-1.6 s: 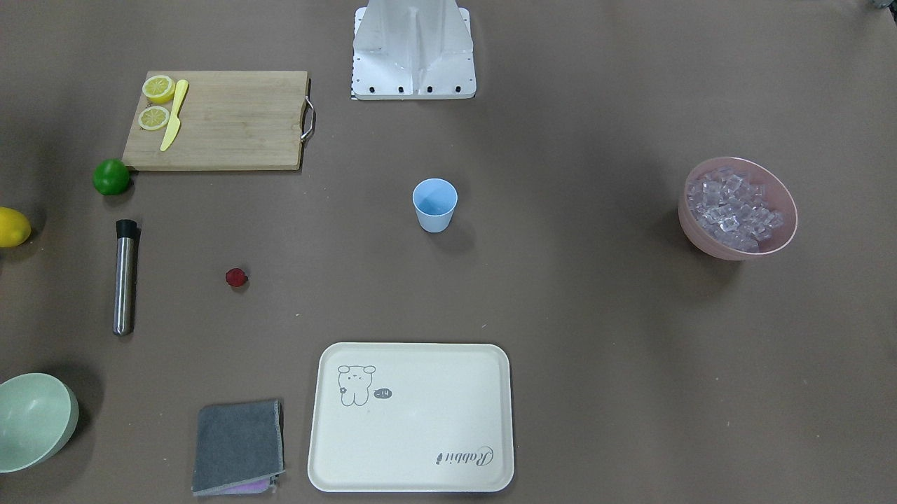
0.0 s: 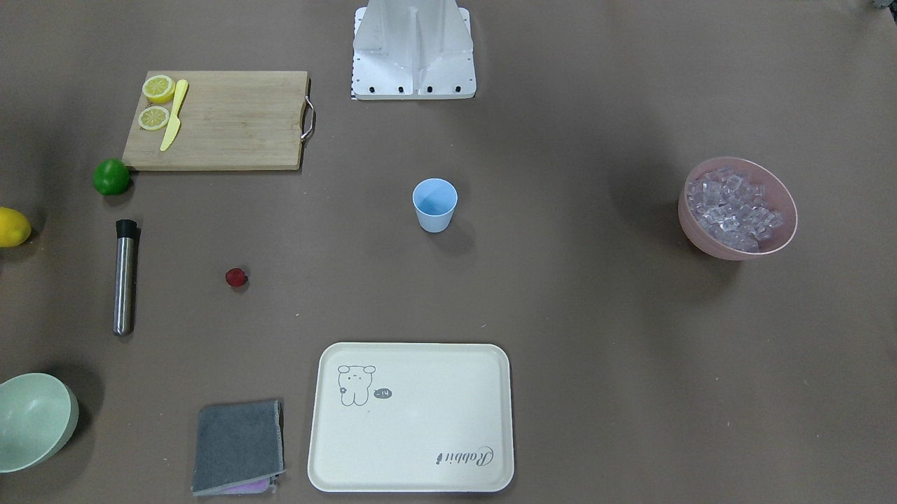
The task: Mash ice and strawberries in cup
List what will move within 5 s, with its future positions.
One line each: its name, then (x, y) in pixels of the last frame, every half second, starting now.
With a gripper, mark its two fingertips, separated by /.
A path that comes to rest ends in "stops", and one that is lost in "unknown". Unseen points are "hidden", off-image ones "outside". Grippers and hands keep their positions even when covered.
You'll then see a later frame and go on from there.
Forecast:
robot's left gripper: outside outside outside/(847, 205) (825, 218)/(775, 200) (778, 219)/(735, 199) (748, 218)/(710, 198) (744, 216)/(708, 196) (737, 218)/(701, 197) (732, 218)/(701, 199) (728, 217)/(704, 203) (719, 213)/(709, 207)

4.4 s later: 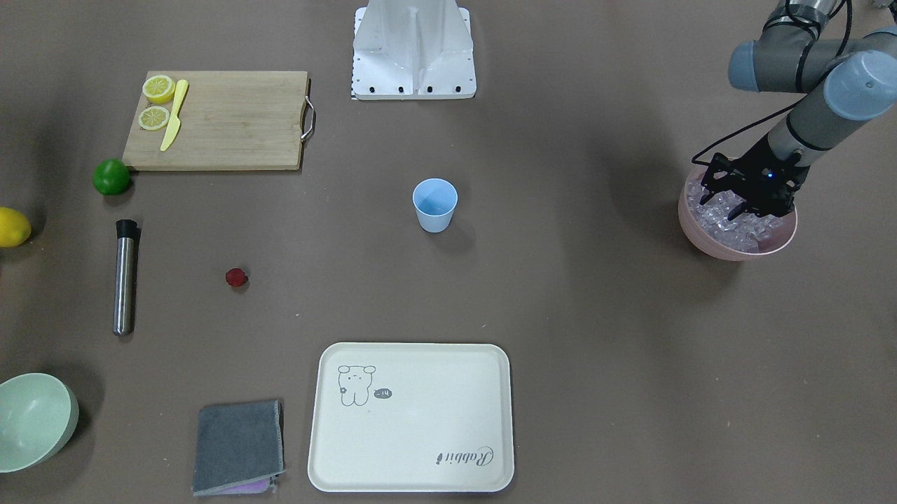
clear ice cube: (715, 209) (714, 209) (719, 210) (727, 213) (735, 216) (710, 228) (650, 223) (575, 214) (508, 205) (478, 202) (448, 199)
robot's left gripper: (729, 217)/(703, 202) (720, 213)/(710, 207) (724, 210)/(713, 204) (738, 209)/(728, 203) (743, 219)/(732, 212) (719, 233)/(707, 225) (666, 231)/(653, 223) (587, 216)/(575, 208) (497, 205)/(485, 197) (443, 193)/(432, 187) (441, 198)/(430, 192)

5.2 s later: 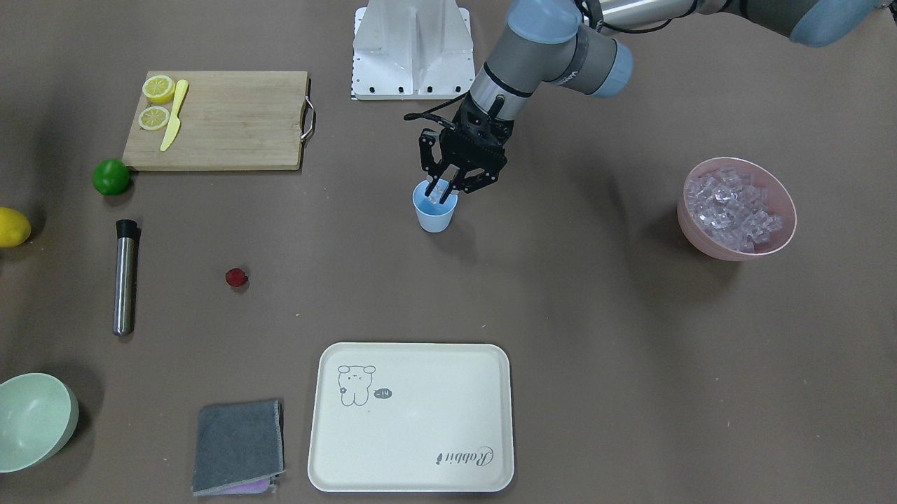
robot's left gripper: (441, 201)/(430, 195) (454, 203)/(429, 190) (483, 207)/(437, 180) (555, 224)/(508, 194) (649, 236)/(603, 202) (726, 245)/(681, 210) (759, 253)/(714, 218) (774, 249)/(731, 215) (770, 251)/(729, 216) (753, 246)/(716, 210) (748, 237)/(715, 205)

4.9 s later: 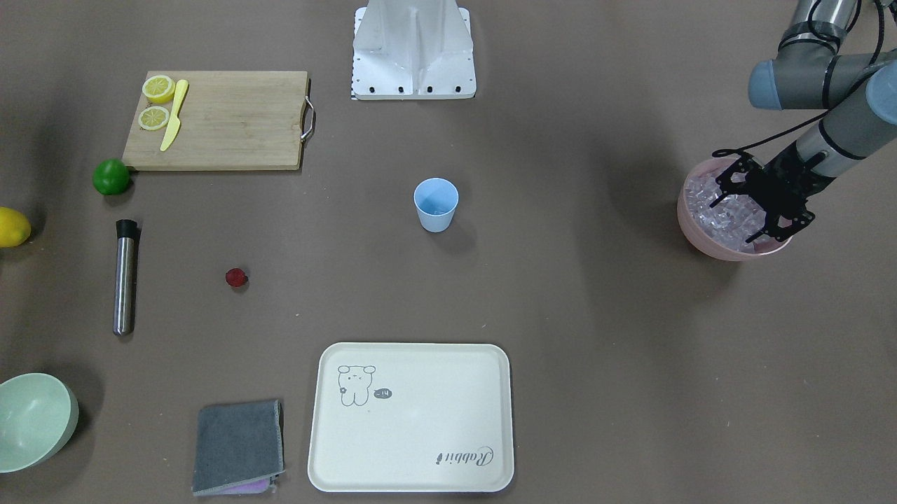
clear ice cube: (715, 220) (715, 220) (715, 220) (714, 220) (712, 220) (720, 222) (731, 225) (742, 228) (694, 236) (637, 239) (568, 223)
robot's left gripper: (747, 238)/(715, 205) (740, 233)/(708, 201) (736, 232)/(707, 202) (729, 230)/(706, 206) (724, 227)/(708, 210) (729, 225)/(719, 215) (752, 226)/(741, 215) (738, 237)/(726, 225) (705, 244)/(692, 233) (642, 242)/(629, 231) (546, 230)/(532, 220)

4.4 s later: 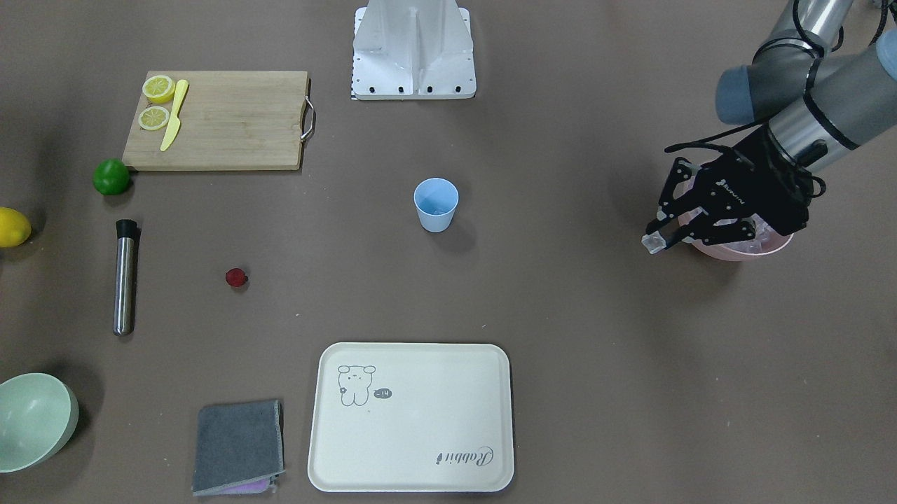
clear ice cube: (653, 242) (584, 226) (514, 211) (445, 195) (436, 198) (434, 203) stops
robot's left gripper: (663, 243)/(650, 232) (565, 233)/(551, 223) (493, 214)/(481, 204) (448, 197)/(435, 187) (446, 196)/(435, 187) (448, 197)/(436, 188) (449, 195)/(431, 182) (488, 207)/(444, 174) (558, 224)/(514, 187) (662, 236)/(619, 196) (729, 232)/(687, 192)

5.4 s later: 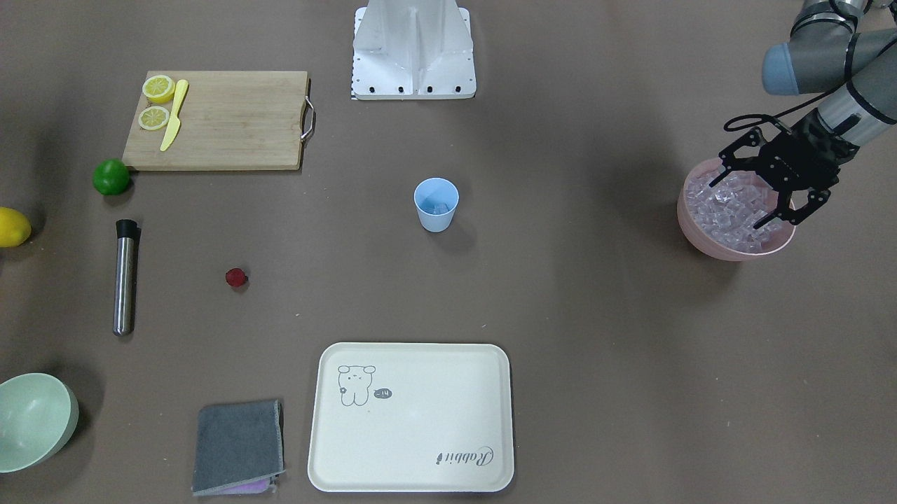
clear ice cube: (706, 200) (706, 200) (706, 200) (706, 200) (706, 200) (712, 202) (720, 205) (728, 208) (699, 209) (651, 209) (555, 201)
robot's left gripper: (753, 225)/(713, 187) (760, 224)/(721, 188) (742, 221)/(709, 188) (734, 217)/(703, 185) (725, 213)/(698, 184) (719, 210)/(699, 188) (718, 204)/(709, 194) (737, 210)/(728, 200) (713, 224)/(702, 213) (658, 213)/(647, 202) (555, 208)/(544, 197)

